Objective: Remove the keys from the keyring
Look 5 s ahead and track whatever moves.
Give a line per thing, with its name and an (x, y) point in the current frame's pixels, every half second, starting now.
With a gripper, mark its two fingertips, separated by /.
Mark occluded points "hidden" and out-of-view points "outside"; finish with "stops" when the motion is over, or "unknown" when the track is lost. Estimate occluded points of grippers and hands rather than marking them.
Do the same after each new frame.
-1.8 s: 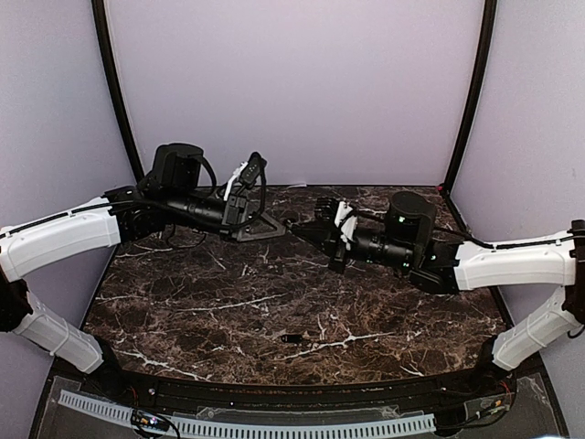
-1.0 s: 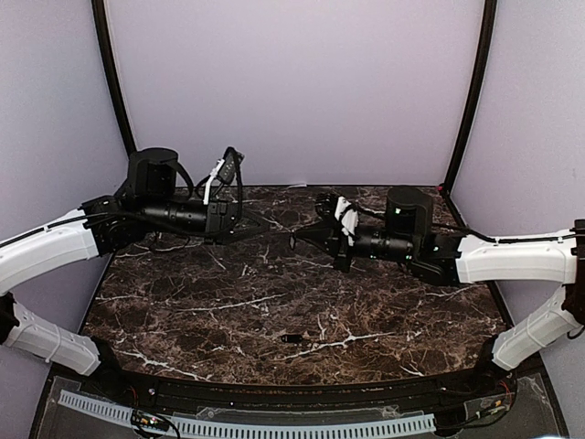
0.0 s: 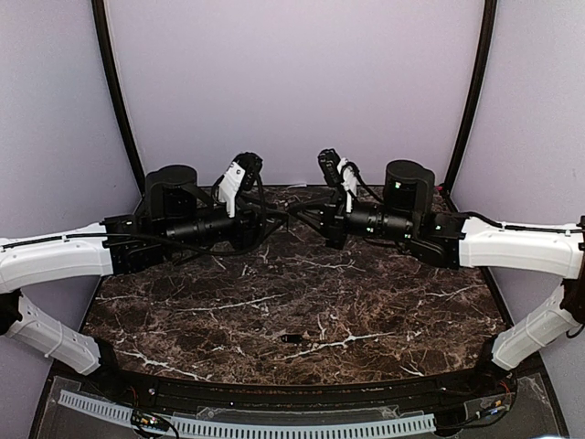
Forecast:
robot's left gripper: (276, 207)/(287, 217) (282, 202)/(288, 208) (282, 201)/(290, 208) (285, 203)/(287, 205) (287, 206)/(287, 206) (280, 201)/(280, 202) (276, 200)/(277, 200) (276, 202)/(276, 202) (275, 202)/(275, 203) (281, 202)/(281, 203) (279, 203)/(285, 208)

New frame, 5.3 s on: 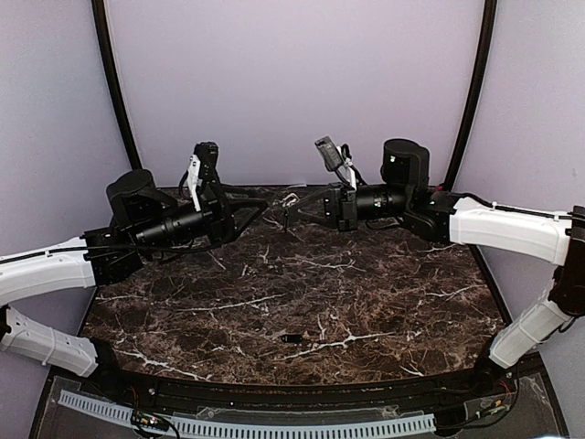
black key tag with white label: (285, 220) (286, 223) (287, 224) (289, 221) (288, 222) (290, 222) (291, 224) (294, 224) (290, 220) (288, 223) (289, 235)
silver key: (291, 201) (292, 205) (292, 204) (292, 204) (292, 204) (294, 202) (294, 201) (294, 201) (295, 201) (295, 210) (296, 221)
thin metal keyring: (285, 208) (287, 211) (287, 211) (288, 211) (287, 211) (289, 209) (290, 209) (290, 210) (291, 210) (291, 219) (292, 230)
robot's left gripper: (256, 193)/(266, 204) (276, 208)/(281, 220) (283, 210)/(286, 218) (285, 212)/(285, 213) (279, 206)/(281, 212) (282, 209)/(284, 218) (286, 211)/(288, 220) (288, 209)/(290, 219) (289, 213)/(290, 214) (286, 216)/(287, 216) (289, 231)/(289, 231)
robot's right gripper: (290, 211)/(290, 211) (291, 215)/(291, 215) (292, 215)/(292, 215) (292, 215)/(292, 215) (292, 215)/(292, 215) (293, 211)/(293, 211) (293, 211)/(293, 211) (293, 213)/(293, 212) (294, 212)/(294, 212) (294, 218)/(294, 218) (295, 229)/(295, 229)

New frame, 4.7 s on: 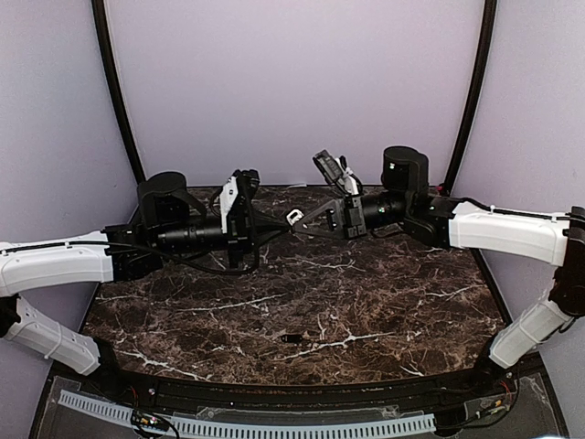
black key tag with white label: (289, 229) (290, 240) (291, 252) (298, 254) hidden (298, 254) (302, 246) stops
silver key: (295, 218) (297, 225) (298, 232) (302, 236) (303, 234) (303, 235) (306, 225) stops
thin metal keyring: (292, 226) (292, 233) (292, 240) (299, 243) hidden (301, 243) (303, 234) stops
robot's left gripper: (288, 226)/(288, 227) (287, 236)/(288, 237) (287, 243)/(287, 243) (294, 249)/(294, 250) (293, 256)/(293, 256) (281, 254)/(285, 264) (286, 227)/(296, 254) (306, 219)/(309, 244) (313, 228)/(313, 249) (314, 238)/(314, 242) (312, 238)/(312, 240)
robot's right gripper: (295, 227)/(295, 227) (296, 234)/(296, 234) (301, 240)/(301, 239) (303, 245)/(303, 245) (306, 249)/(306, 249) (305, 242)/(305, 242) (308, 235)/(308, 235) stops

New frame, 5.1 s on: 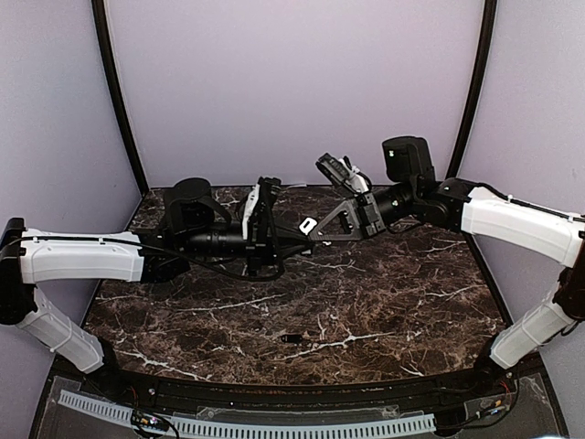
black key tag with white label: (305, 247) (303, 251) (301, 252) (301, 252) (301, 253) (299, 255) (301, 252) (302, 254) (302, 257) (301, 262) (299, 266)
silver key: (308, 227) (310, 231) (310, 232) (309, 233) (308, 235) (309, 234) (312, 231) (312, 234) (312, 239) (309, 246) (305, 252)
thin metal keyring: (307, 236) (308, 240) (307, 241) (307, 242) (306, 243) (306, 243) (309, 241) (309, 243) (309, 246) (307, 252) (304, 256)
robot's left gripper: (312, 240)/(312, 241) (309, 246)/(309, 247) (306, 247)/(306, 248) (306, 243)/(306, 244) (306, 247)/(307, 248) (304, 249)/(305, 250) (306, 245)/(306, 246) (307, 240)/(308, 241) (308, 245)/(308, 246) (308, 254)/(308, 255) (305, 259)/(305, 260)
robot's right gripper: (310, 237)/(310, 237) (312, 240)/(312, 240) (313, 240)/(313, 240) (312, 241)/(312, 241) (311, 246)/(311, 246) (311, 242)/(311, 242) (313, 239)/(313, 239) (316, 236)/(316, 236) (318, 247)/(318, 247) (310, 253)/(310, 253) (308, 259)/(308, 259)

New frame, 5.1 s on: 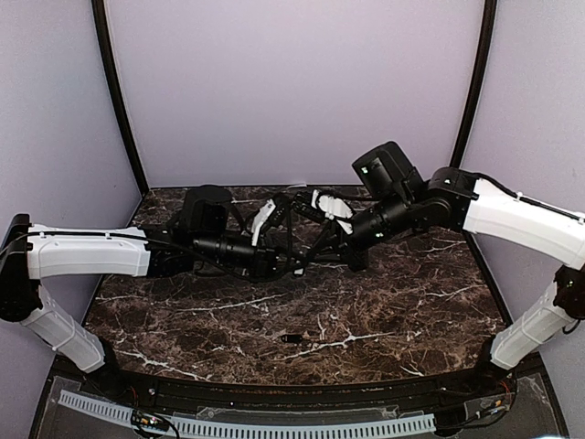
black key tag with white label: (299, 267) (300, 265) hidden hidden hidden (276, 231) (277, 233) (279, 238) (280, 247) stops
silver key: (304, 253) hidden hidden hidden hidden (279, 220) (280, 222) (281, 227) (283, 236) stops
thin metal keyring: (303, 257) (305, 256) hidden hidden hidden (279, 219) (279, 221) (280, 226) (281, 235) stops
robot's left gripper: (305, 259)/(305, 259) (305, 255)/(306, 256) (303, 259)/(304, 260) (301, 257)/(301, 258) (292, 248)/(292, 248) (281, 225)/(281, 226) (279, 220)/(280, 221) (281, 225)/(281, 226) (285, 237)/(285, 238) stops
robot's right gripper: (308, 259)/(309, 258) (312, 257)/(312, 256) (317, 260)/(317, 259) (315, 260)/(315, 260) (299, 253)/(299, 253) (289, 293)/(298, 264) (330, 227)/(345, 207) (299, 243)/(310, 221) (279, 234)/(286, 211) (306, 217)/(315, 199) (298, 254)/(305, 232)

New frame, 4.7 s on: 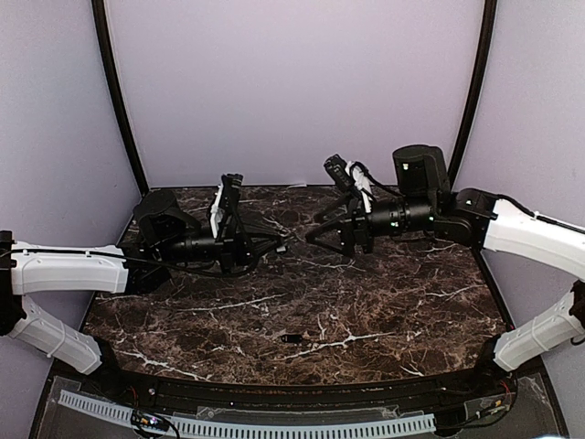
black key tag with white label: (281, 247) (282, 249) (284, 253) (284, 252) (276, 238) (267, 213) (278, 212) stops
silver key: (284, 237) (288, 240) (285, 243) (284, 242) (275, 228) (267, 204) (281, 207) (288, 211) (286, 207) (285, 204) (285, 202)
thin metal keyring: (282, 236) (286, 238) (282, 242) (281, 240) (272, 226) (265, 201) (280, 201) (285, 204) (284, 200) (282, 196) (281, 193)
robot's left gripper: (285, 236)/(285, 237) (286, 238)/(286, 239) (288, 243)/(288, 244) (290, 242)/(290, 243) (280, 232)/(280, 233) (264, 204)/(265, 204) (280, 198)/(280, 199) (286, 203)/(287, 205) (286, 199)/(286, 201) (283, 193)/(284, 194) (278, 188)/(279, 190)
robot's right gripper: (307, 237)/(316, 219) (292, 248)/(298, 225) (275, 237)/(282, 216) (274, 226)/(280, 208) (313, 225)/(315, 200) (280, 240)/(288, 221) (278, 230)/(281, 216) (280, 233)/(279, 220) (280, 225)/(278, 217) (280, 222)/(276, 213) (283, 239)/(277, 221)

